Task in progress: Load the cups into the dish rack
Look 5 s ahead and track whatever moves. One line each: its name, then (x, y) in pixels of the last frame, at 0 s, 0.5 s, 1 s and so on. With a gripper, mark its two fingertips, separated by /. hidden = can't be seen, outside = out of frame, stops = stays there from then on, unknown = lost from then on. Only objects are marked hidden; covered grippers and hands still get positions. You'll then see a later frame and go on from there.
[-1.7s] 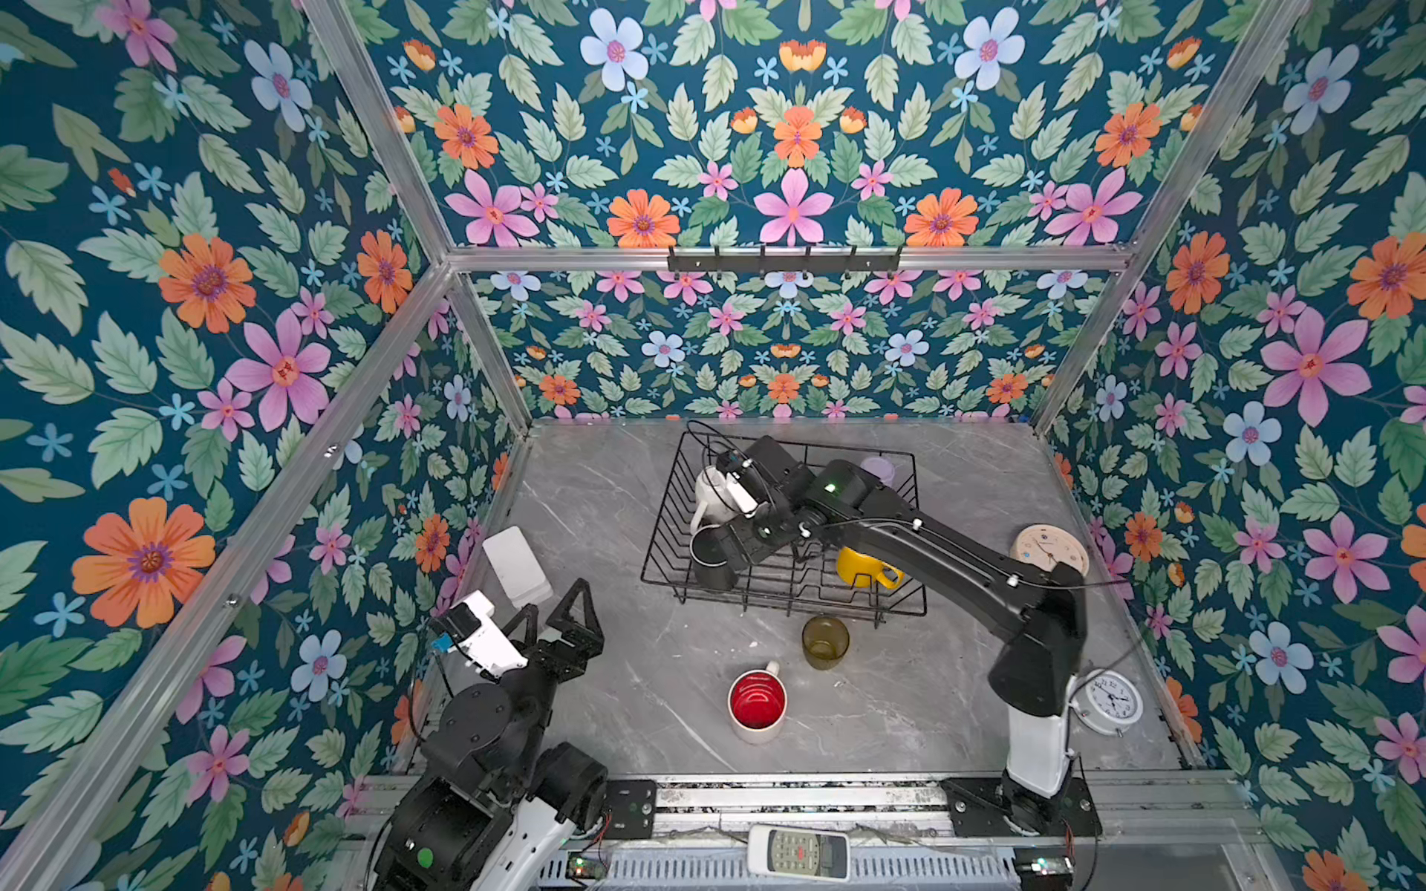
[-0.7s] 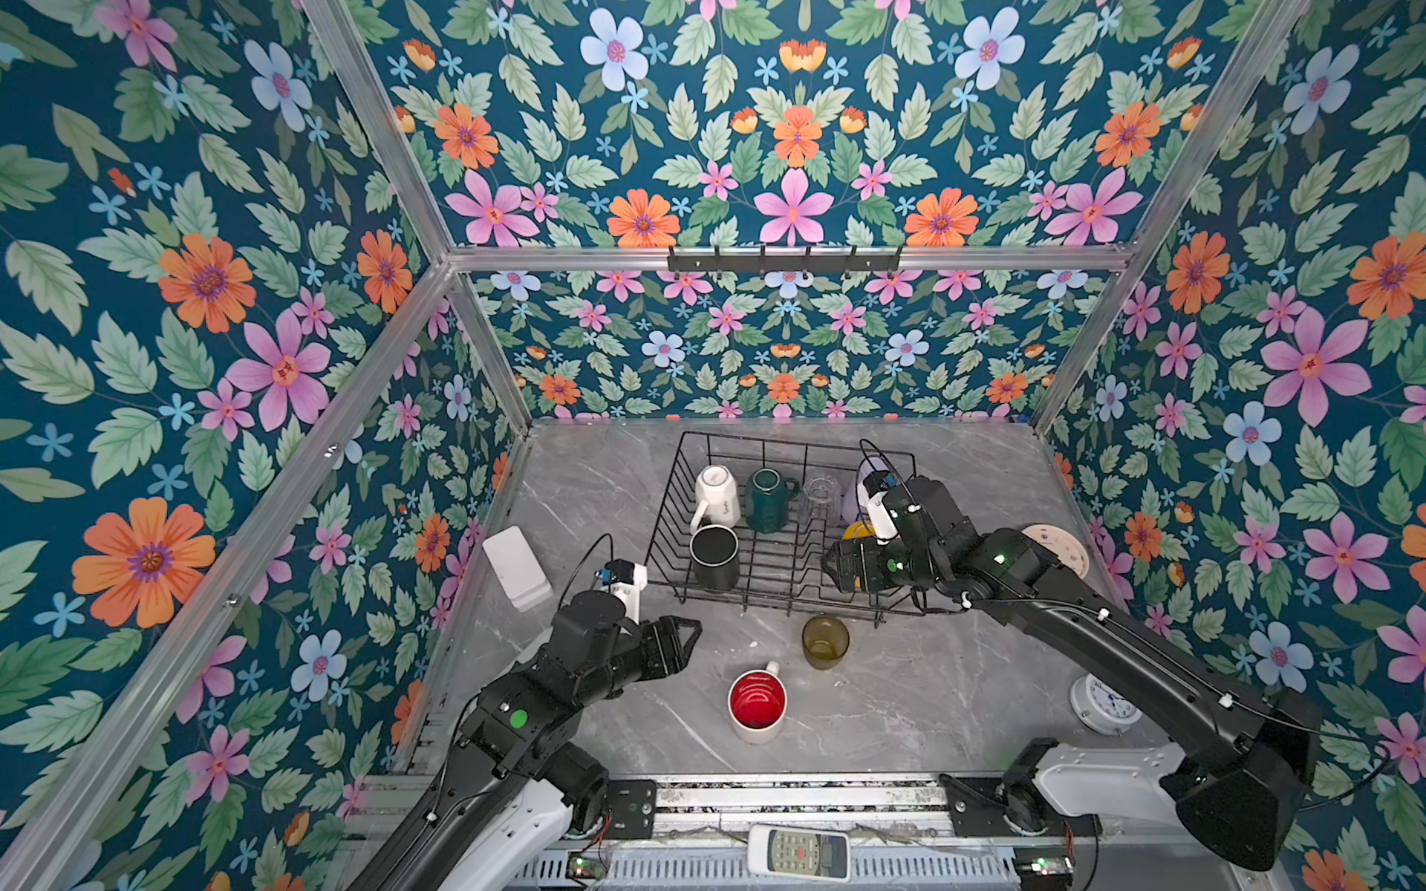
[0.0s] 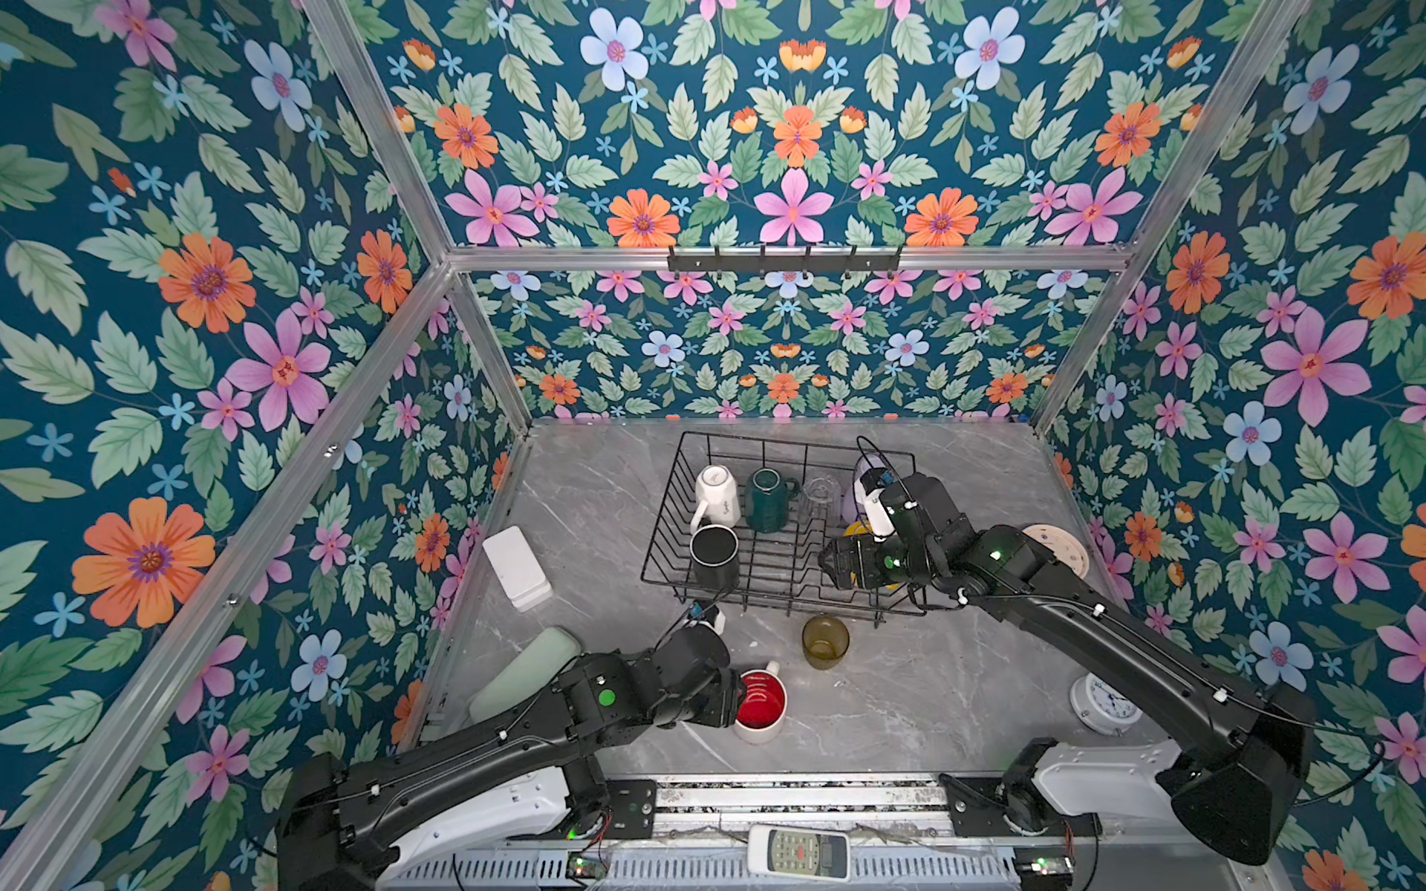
white mug with red interior: (757, 699) (757, 699) (757, 699) (757, 698) (749, 661) (747, 616) (759, 594) (772, 582) stops
robot's left gripper: (711, 687)/(745, 693) (716, 692)/(746, 697) (727, 695)/(745, 698) (736, 697)/(738, 698) (724, 657)/(728, 658) (722, 609)/(725, 610) (729, 585)/(731, 585) (755, 576)/(756, 576) stops
robot's right gripper: (821, 560)/(872, 552) (825, 567)/(876, 558) (827, 572)/(878, 562) (827, 573)/(878, 563) (821, 566)/(867, 557) (814, 555)/(842, 551) (815, 558)/(835, 550) (816, 571)/(830, 558) (806, 585)/(815, 568) (783, 593)/(789, 574) (767, 591)/(773, 574)

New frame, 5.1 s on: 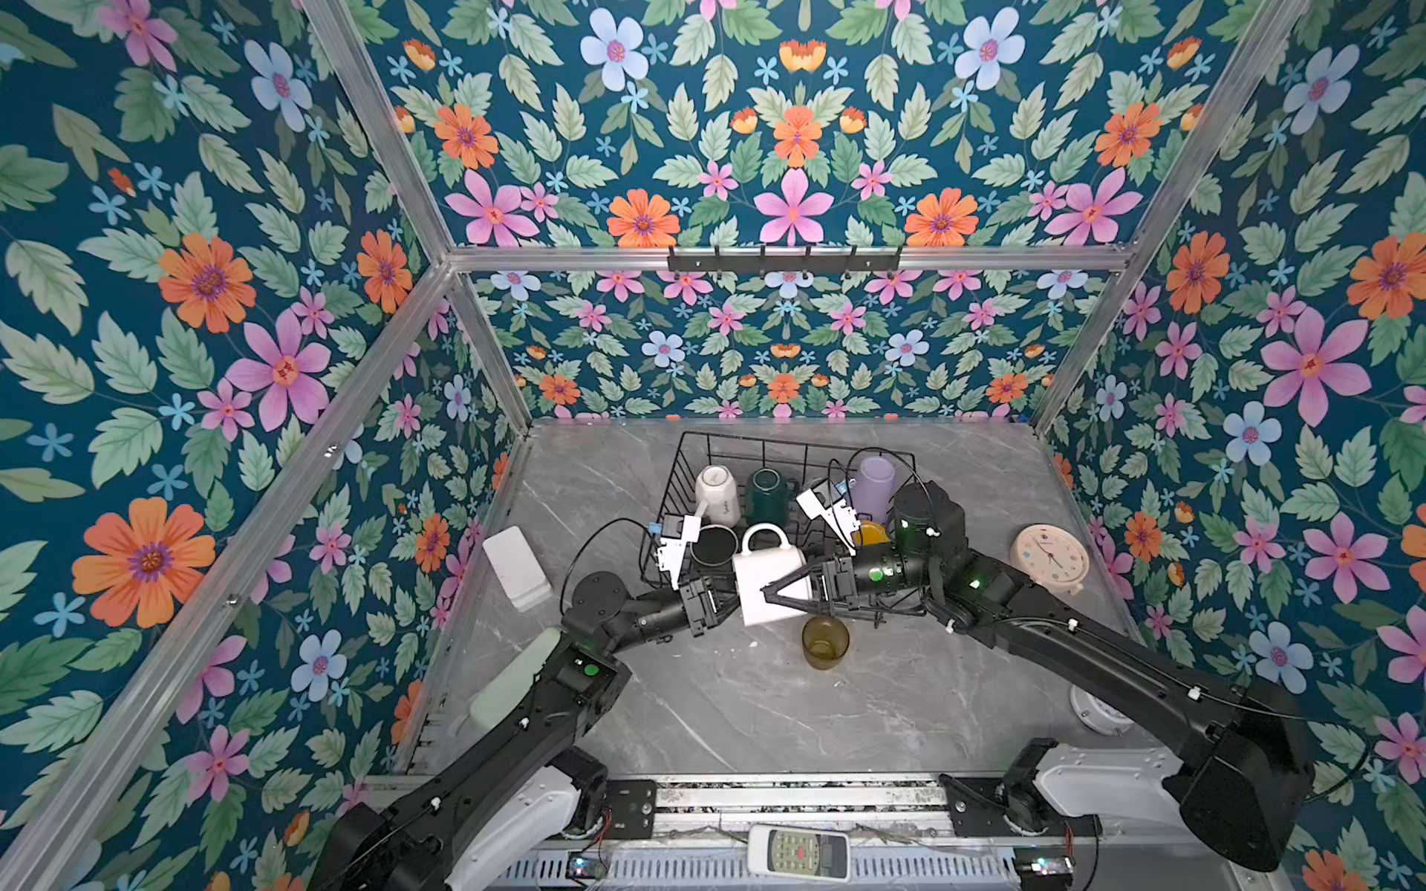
white mug with red interior: (771, 581) (766, 581) (766, 581) (779, 572) (804, 558) (823, 544) (807, 540) (793, 541) (783, 544) (776, 549) (773, 558)
robot's left gripper: (761, 577)/(762, 577) (762, 577)/(763, 578) (763, 577)/(763, 578) (763, 575)/(763, 576) (744, 565)/(759, 575) (670, 555)/(707, 558) (635, 566)/(677, 564) (620, 574)/(663, 569) (615, 577)/(659, 571) stops
robot's right gripper: (765, 592)/(770, 575) (754, 596)/(761, 578) (754, 596)/(763, 578) (759, 593)/(768, 575) (792, 564)/(812, 551) (810, 550)/(849, 540) (789, 548)/(834, 533) (774, 547)/(818, 530) (760, 555)/(802, 535) (753, 563)/(794, 542) (753, 571)/(792, 550)

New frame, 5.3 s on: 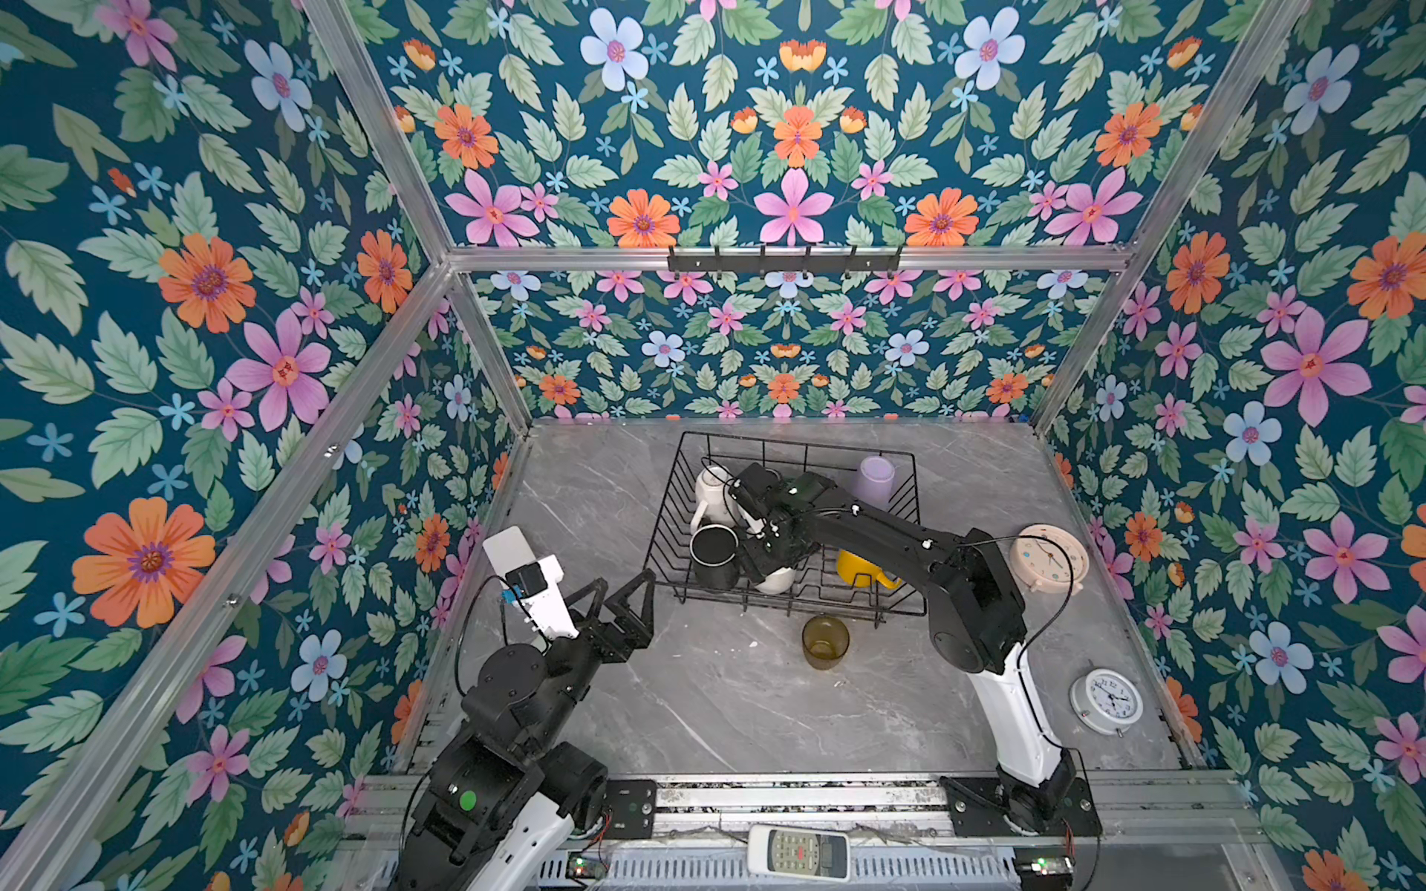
amber translucent cup: (824, 642) (824, 642) (824, 642) (824, 642) (824, 642) (824, 642) (824, 642) (824, 642) (820, 648) (807, 650) (771, 628)
robot's left gripper: (607, 581)/(654, 573) (606, 581)/(653, 574) (605, 581)/(652, 573) (615, 581)/(660, 570) (687, 595)/(719, 592) (755, 631)/(791, 638) (783, 638)/(814, 646) (787, 632)/(817, 638) (798, 645)/(804, 647) (789, 644)/(792, 645) (753, 622)/(755, 623)
robot's right gripper: (754, 573)/(793, 552) (753, 573)/(795, 551) (752, 562)/(797, 539) (800, 545)/(852, 530) (874, 559)/(925, 562) (874, 563)/(925, 567) (880, 571)/(932, 574) (886, 577)/(938, 579) (887, 578)/(940, 580) (887, 577)/(940, 578) (873, 576)/(920, 576)

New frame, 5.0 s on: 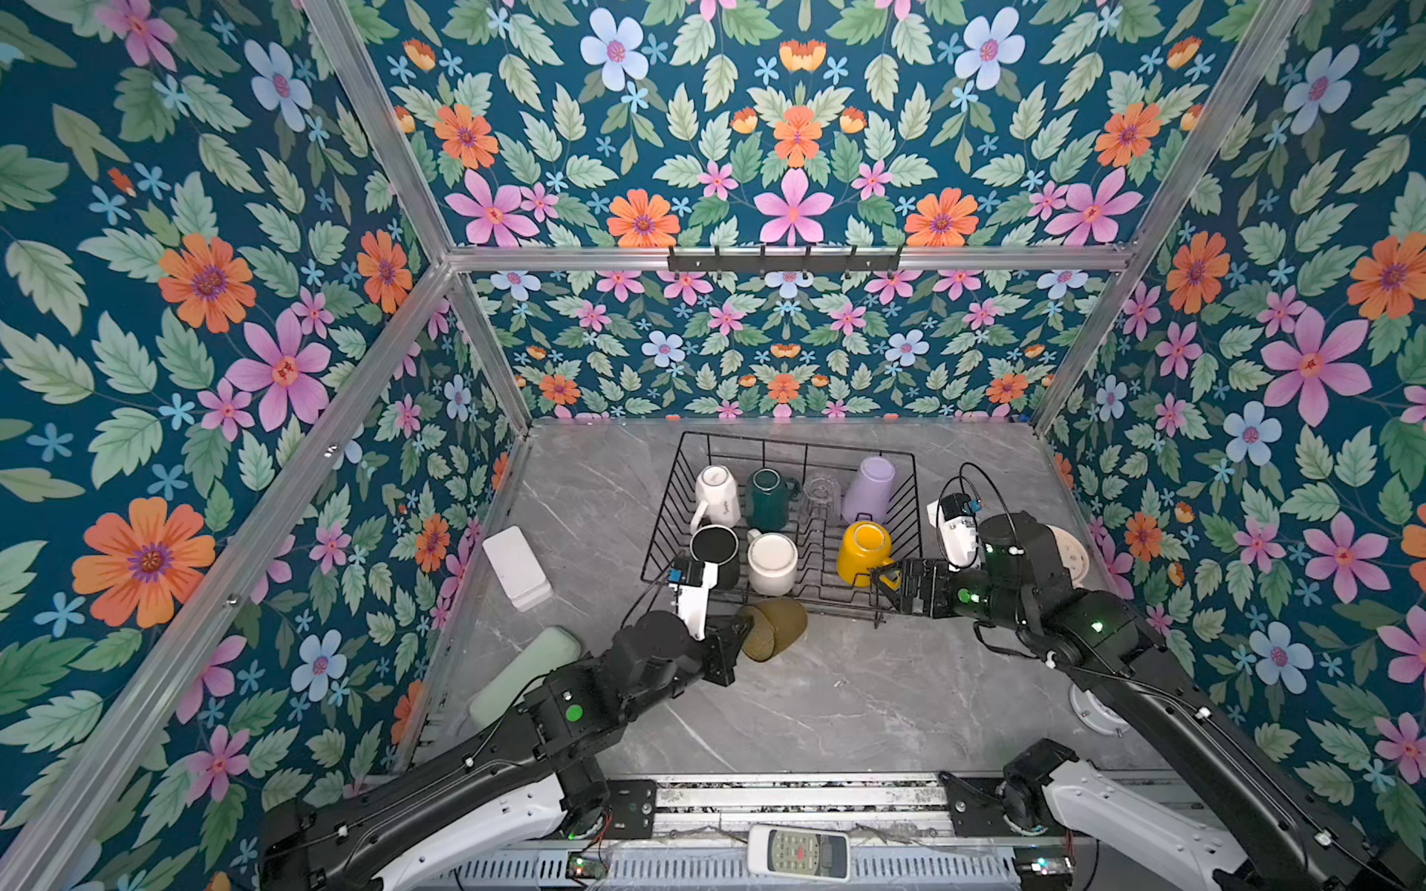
amber translucent cup: (771, 628) (760, 606) (789, 601) (793, 599) (795, 599) (793, 599) (796, 596) (816, 578) (852, 558) (864, 537) (845, 523)
robot's left gripper: (750, 620)/(753, 621) (739, 602)/(741, 602) (770, 591)/(771, 591) (781, 588)/(781, 588) (781, 588)/(782, 589) (782, 590)/(783, 590) (782, 590)/(783, 590) (774, 584)/(782, 590) (740, 570)/(765, 577) (647, 578)/(690, 570) (622, 592)/(667, 580)
robot's right gripper: (872, 576)/(918, 575) (846, 577)/(876, 574) (832, 587)/(844, 581) (810, 600)/(820, 593) (792, 599)/(801, 593) (792, 601)/(796, 597) (793, 600)/(796, 596) (801, 586)/(808, 582) (852, 559)/(865, 555) (864, 534)/(893, 531) (833, 527)/(866, 517)

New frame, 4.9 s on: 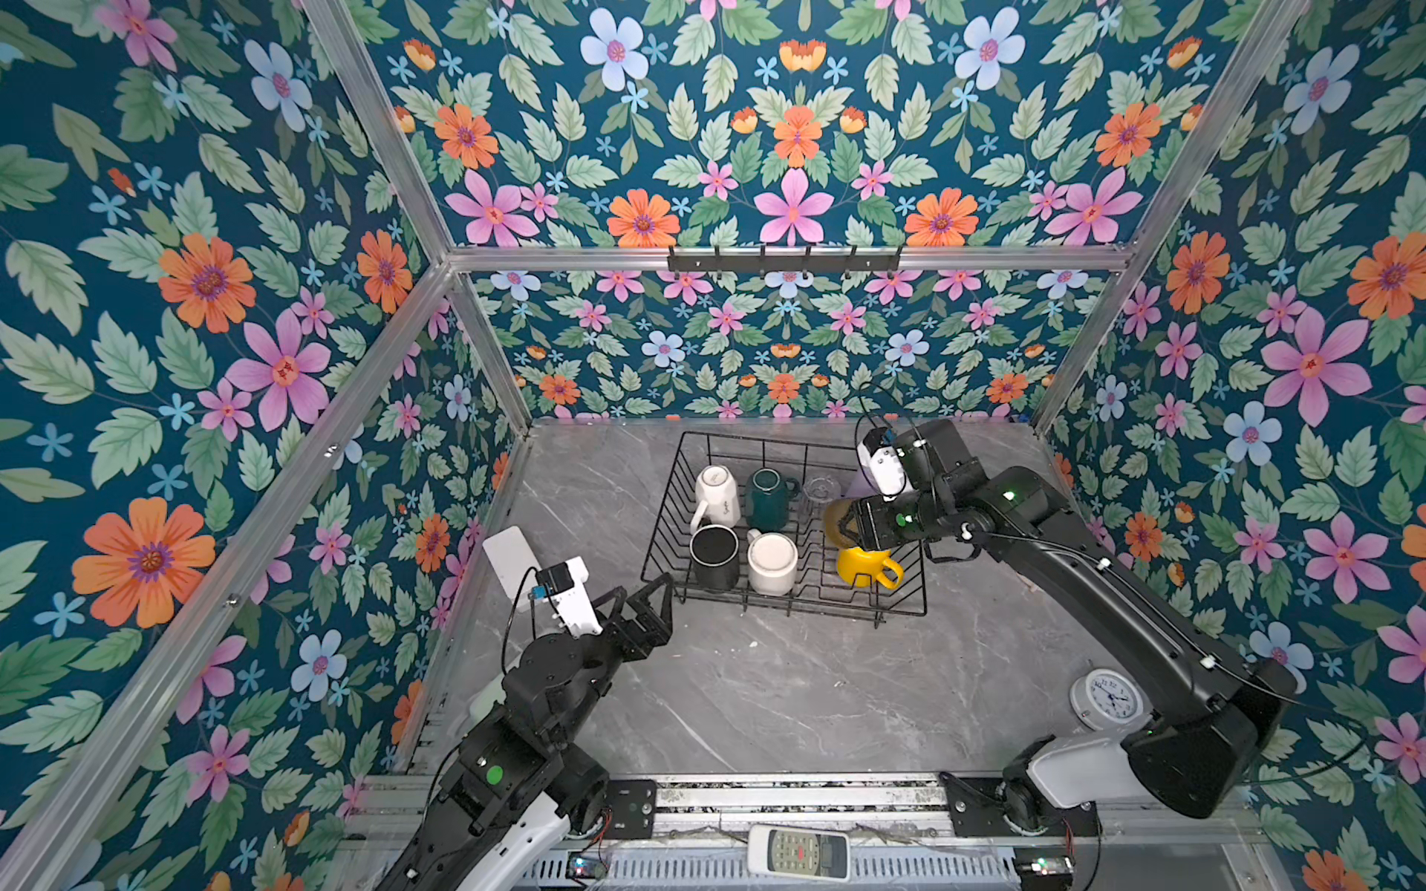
amber translucent cup: (851, 523) (827, 523) (823, 529) (818, 542) stops
robot's left gripper: (625, 589)/(671, 577) (617, 593)/(664, 580) (612, 595)/(660, 582) (606, 595)/(654, 582) (602, 596)/(652, 583) (600, 594)/(650, 581) (570, 551)/(634, 540) (542, 560)/(608, 541) (527, 589)/(585, 567) (539, 566)/(595, 547) (545, 550)/(601, 535)
robot's right gripper: (844, 527)/(877, 518) (819, 532)/(851, 520) (811, 535)/(841, 523) (806, 545)/(835, 533) (802, 550)/(837, 534) (802, 534)/(842, 518) (849, 525)/(902, 511) (936, 542)/(992, 547) (955, 557)/(1010, 566) (945, 550)/(998, 554) (942, 550)/(995, 553)

